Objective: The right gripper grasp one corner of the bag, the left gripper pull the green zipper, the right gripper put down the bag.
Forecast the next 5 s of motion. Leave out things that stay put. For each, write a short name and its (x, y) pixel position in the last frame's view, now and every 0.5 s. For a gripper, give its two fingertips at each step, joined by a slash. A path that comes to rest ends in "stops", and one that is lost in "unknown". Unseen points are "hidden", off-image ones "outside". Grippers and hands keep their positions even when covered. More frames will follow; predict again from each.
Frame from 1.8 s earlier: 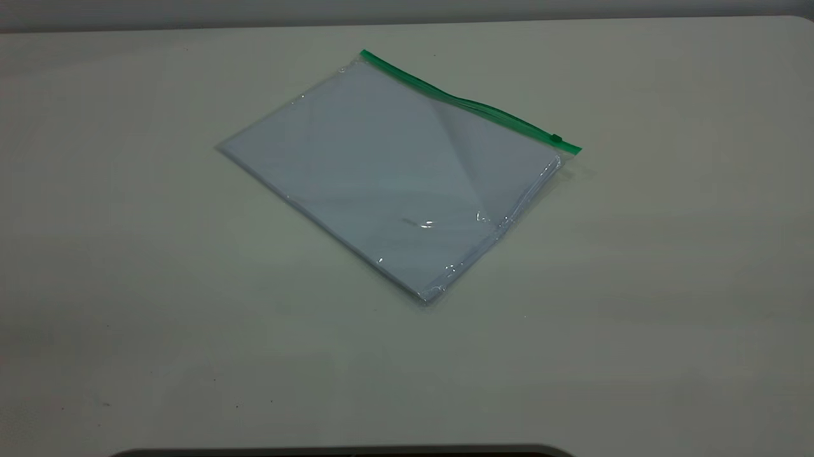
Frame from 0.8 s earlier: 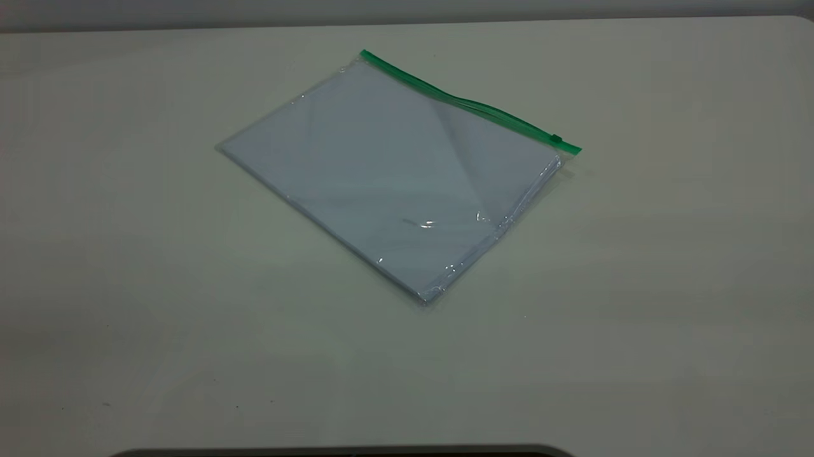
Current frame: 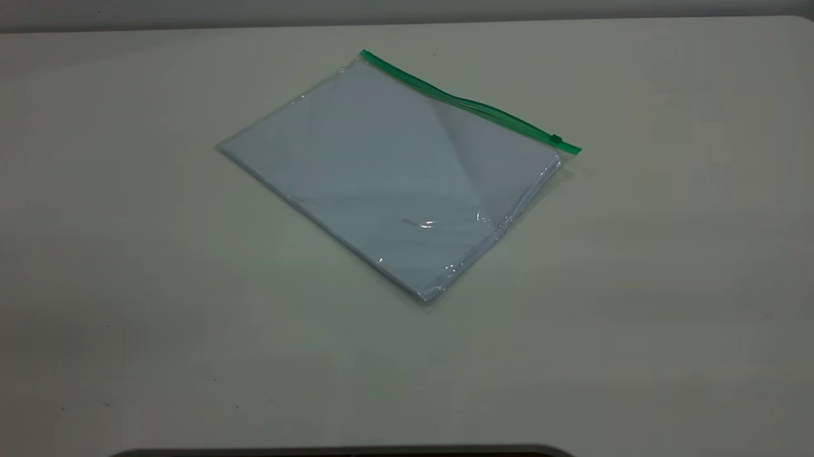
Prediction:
clear plastic bag with green zipper: (396, 171) (396, 171) (396, 171) (396, 171) (396, 171) (395, 171) (395, 170) (396, 171) (381, 176) (354, 183) (349, 191)
robot's left gripper: outside outside outside outside outside outside outside outside outside/(328, 3) (370, 20)/(395, 32) (418, 65)/(438, 83)
robot's right gripper: outside outside (755, 79)/outside (608, 109)/(647, 131) (555, 154)/(586, 175) (533, 154)/(559, 174) (514, 161)/(528, 170) (515, 159)/(517, 160) (513, 141)/(515, 141) (451, 138)/(452, 138) (457, 140)/(458, 140)

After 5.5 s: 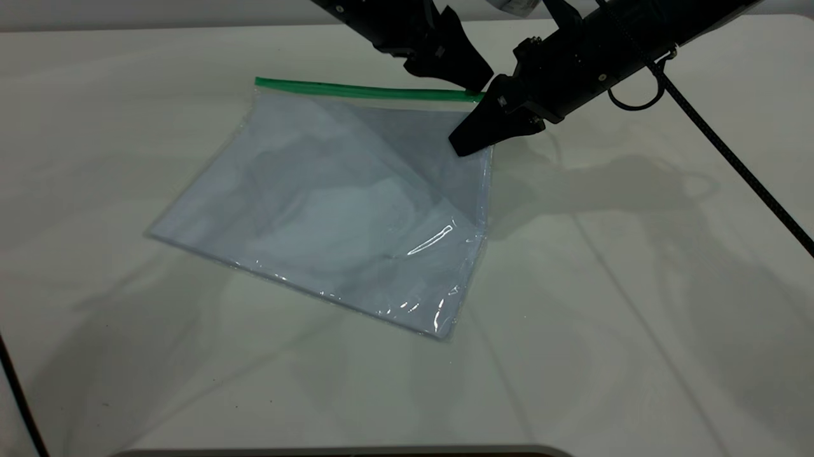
clear plastic bag with green zipper: (345, 198) (345, 198) (345, 198) (345, 199) (349, 198) (360, 194) (368, 191) (365, 188) (362, 186) (362, 186) (367, 193)
robot's left gripper: (469, 63)/(487, 81) (477, 74)/(494, 88) (477, 83)/(493, 97) (481, 89)/(488, 95) (479, 89)/(484, 93) (463, 79)/(467, 83) (411, 76)/(415, 81) (346, 66)/(350, 69) (283, 62)/(288, 65) (238, 60)/(243, 64) (233, 59)/(239, 64)
robot's right gripper: (457, 144)/(458, 144) (458, 144)/(459, 144) (458, 144)/(459, 144) (459, 144)/(460, 144) (461, 143)/(462, 143) (481, 130)/(482, 130) (487, 125)/(489, 125) stops

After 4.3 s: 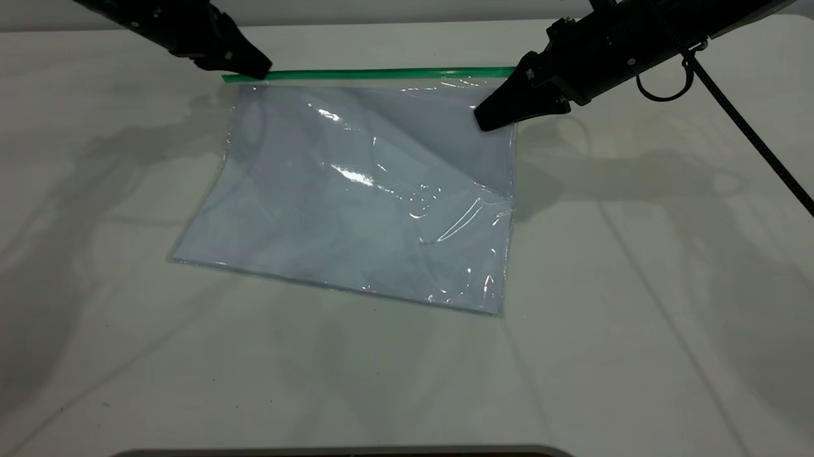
clear plastic bag with green zipper: (360, 184) (365, 190) (370, 197) (374, 202) stops
robot's left gripper: (256, 63)/(260, 67) (234, 60)/(239, 64) (217, 37)/(237, 47) outside outside outside outside outside outside outside outside
robot's right gripper: (486, 120)/(487, 120) (488, 120)/(489, 120) (503, 123)/(518, 120) (576, 39)/(607, 22) outside outside outside outside outside outside outside

